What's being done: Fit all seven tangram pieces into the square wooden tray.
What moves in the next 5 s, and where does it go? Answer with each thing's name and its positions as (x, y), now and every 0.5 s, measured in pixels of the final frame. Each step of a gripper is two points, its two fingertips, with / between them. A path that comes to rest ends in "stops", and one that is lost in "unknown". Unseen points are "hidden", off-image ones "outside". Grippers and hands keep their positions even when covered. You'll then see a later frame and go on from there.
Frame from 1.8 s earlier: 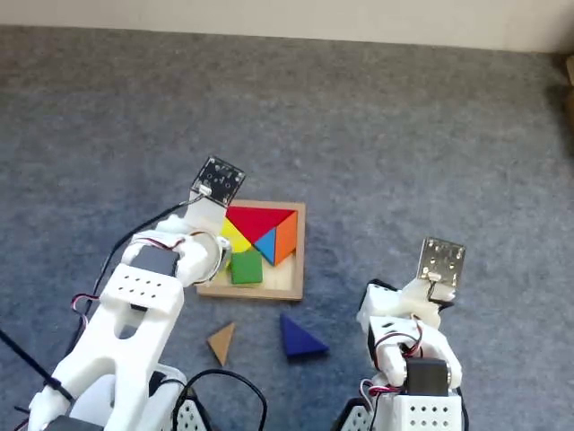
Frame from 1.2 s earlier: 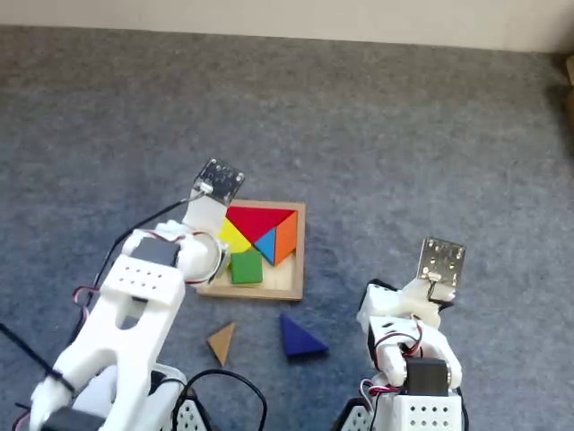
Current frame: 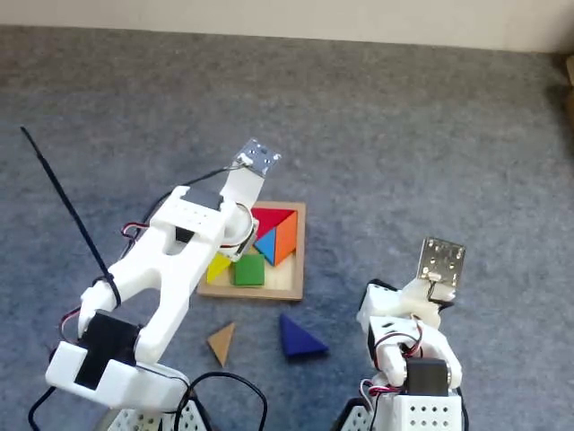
green square: (249, 270) (249, 270) (251, 272) (252, 273) (255, 273) (260, 273) (265, 273) (260, 272) (253, 271) (246, 270) (245, 271)
left gripper: (228, 252)/(237, 257) (219, 264)/(228, 268) (227, 272)/(236, 276) (226, 276)/(235, 281) (226, 277)/(235, 281) (234, 275)/(243, 279) (242, 273)/(251, 278) (240, 271)/(255, 278) (235, 268)/(259, 279) (230, 265)/(262, 280) (230, 263)/(261, 278)

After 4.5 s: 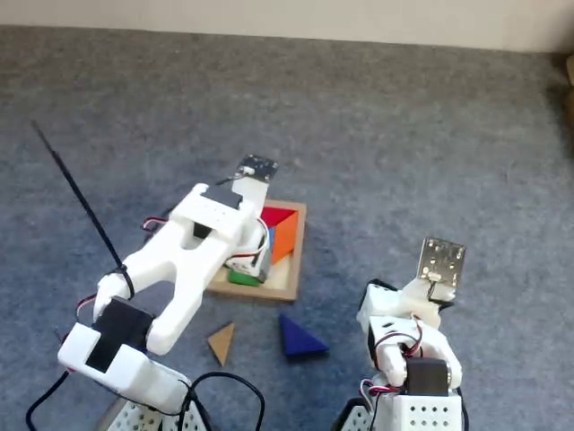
large red triangle: (257, 219) (258, 220) (259, 220) (260, 221) (260, 221) (261, 221) (266, 221) (271, 220) stops
large yellow triangle: (224, 242) (225, 241) (225, 240) (226, 240) (226, 240) (226, 239) (229, 235) (233, 232) stops
left gripper: (230, 265)/(262, 280) (230, 263)/(261, 278) (230, 262)/(260, 276) (229, 262)/(260, 276) (226, 269)/(265, 288) (226, 272)/(264, 292) (231, 268)/(253, 282) (235, 266)/(246, 274) (228, 267)/(258, 282) (225, 267)/(261, 285) (230, 263)/(249, 275)

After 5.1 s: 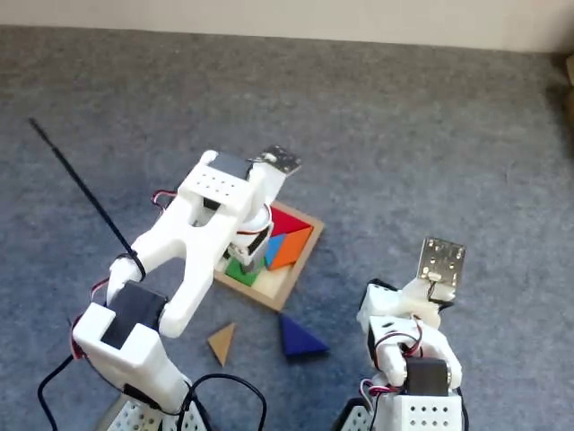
left gripper: (231, 262)/(247, 273) (223, 267)/(262, 286) (227, 268)/(260, 283) (230, 265)/(260, 280) (236, 264)/(253, 274) (233, 269)/(257, 279) (231, 270)/(262, 283) (234, 266)/(262, 280) (237, 264)/(259, 275) (236, 256)/(255, 265) (234, 246)/(251, 254)

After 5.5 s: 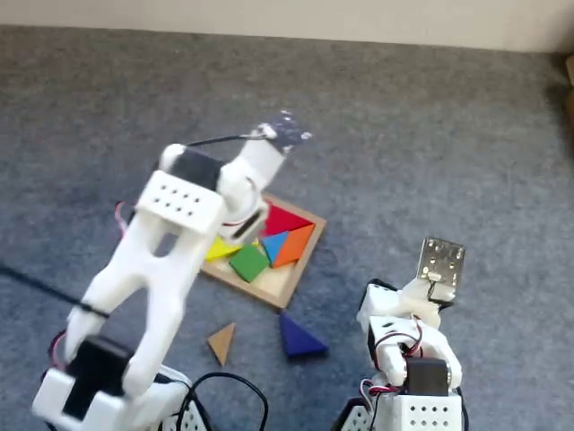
small tan triangle: (222, 342) (222, 342) (222, 342) (222, 342) (222, 342) (222, 342) (222, 342) (222, 342) (221, 342) (212, 337) (199, 302)
left gripper: (231, 235)/(248, 243) (201, 266)/(216, 274) (193, 281)/(208, 288) (206, 275)/(223, 281) (215, 268)/(233, 273) (213, 277)/(233, 284) (208, 299)/(235, 309) (204, 322)/(237, 335) (204, 336)/(235, 351) (201, 334)/(223, 346) (191, 297)/(206, 311)

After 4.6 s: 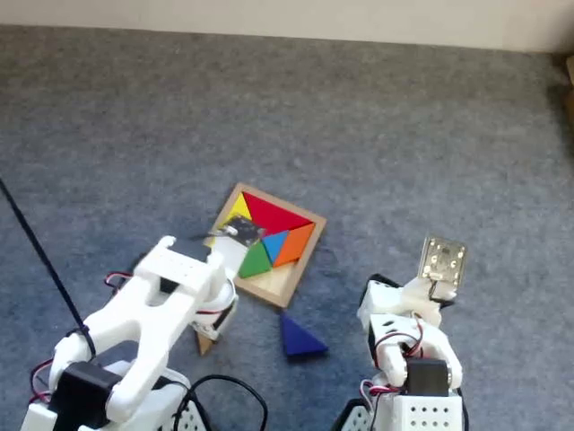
small tan triangle: (206, 332) (197, 295) (191, 267) (192, 261) (212, 269) (213, 269) (213, 269) (215, 269) (217, 269) (219, 269) (225, 262)
left gripper: (196, 330)/(216, 341) (190, 289)/(203, 304) (190, 259)/(193, 277) (193, 252)/(193, 271) (200, 251)/(202, 283) (187, 253)/(194, 280) (176, 261)/(190, 282) (182, 261)/(196, 280) (187, 262)/(202, 279) (192, 262)/(206, 277) (196, 267)/(207, 278)

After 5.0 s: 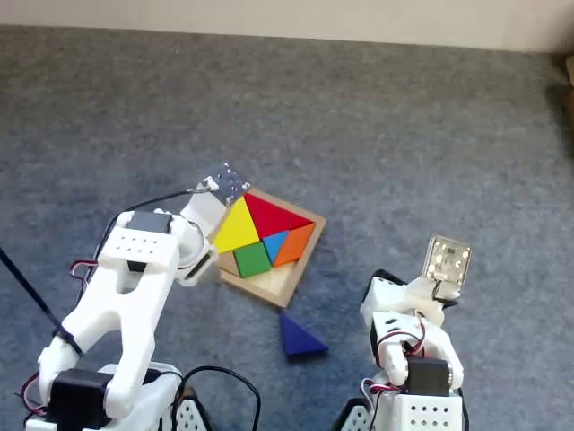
left gripper: (196, 267)/(207, 278) (198, 267)/(209, 278) (190, 278)/(201, 289) (222, 301)/(233, 318) (263, 326)/(276, 351) (279, 330)/(285, 366) (284, 323)/(283, 364) (290, 321)/(286, 362) (287, 322)/(284, 363) (288, 324)/(285, 359) (289, 326)/(287, 353)
right gripper: (413, 317)/(404, 314) (413, 317)/(404, 314) (413, 317)/(404, 314) (413, 317)/(404, 314) (413, 317)/(404, 314) (413, 317)/(404, 314) (423, 317)/(415, 313) (440, 318)/(432, 313) (455, 319)/(448, 314) stops

